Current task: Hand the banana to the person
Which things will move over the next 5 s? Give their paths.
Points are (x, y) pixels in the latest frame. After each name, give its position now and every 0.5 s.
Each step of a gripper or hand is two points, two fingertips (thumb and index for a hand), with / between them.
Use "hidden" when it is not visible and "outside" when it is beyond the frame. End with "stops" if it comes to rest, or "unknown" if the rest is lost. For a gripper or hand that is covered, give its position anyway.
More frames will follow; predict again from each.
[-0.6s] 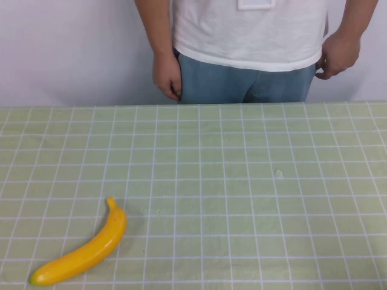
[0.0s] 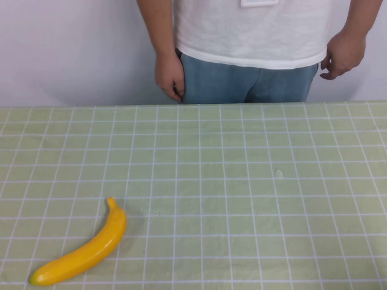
yellow banana: (89, 251) (89, 251) (89, 251) (89, 251) (89, 251) (89, 251) (89, 251) (86, 250) (78, 237) (103, 182) (166, 143)
hand on the left: (181, 94)/(180, 101) (181, 94)/(180, 101) (181, 95)/(181, 101) (181, 95)/(181, 101) (182, 94)/(181, 101) (183, 94)/(182, 100) (183, 94)/(182, 100) (183, 94)/(182, 101) (183, 94)/(182, 100) (180, 100)/(184, 111) (165, 133)/(188, 164)
robot's left gripper: outside outside outside outside outside (21, 264)/(29, 266) (39, 250)/(67, 268) (55, 255)/(80, 271) (50, 264)/(64, 272) (77, 185)/(88, 197) (153, 124)/(162, 140)

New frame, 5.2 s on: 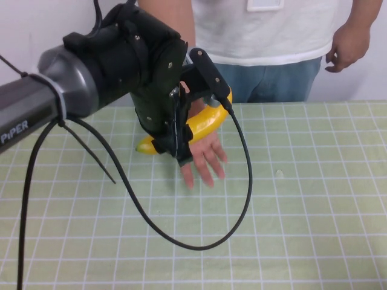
yellow banana: (191, 127) (189, 127) (187, 127) (185, 127) (186, 122) (186, 118) (186, 120) (187, 117) (185, 117) (183, 119) (181, 119)
hand on the left: (159, 146)/(190, 185) (156, 147)/(189, 181) (153, 148)/(189, 177) (150, 149)/(188, 169) (147, 150)/(187, 141) (144, 151)/(185, 120) (143, 153)/(187, 122) (142, 148)/(186, 119) (139, 149)/(182, 119) (138, 152)/(180, 121) (136, 152)/(178, 122)
hand on the right: (328, 60)/(326, 69) (328, 60)/(327, 69) (329, 60)/(328, 68) (330, 60)/(328, 68) outside outside (320, 41)/(318, 50) (329, 56)/(323, 66) (325, 63)/(320, 73) (318, 64)/(315, 72) (318, 66)/(314, 75)
robot's left gripper: (165, 130)/(172, 146) (161, 130)/(168, 146) (159, 131)/(167, 147) (157, 131)/(164, 146) (149, 121)/(166, 154) (127, 81)/(153, 122) (81, 77)/(82, 78) (33, 147)/(33, 147) (13, 131)/(14, 131) outside outside

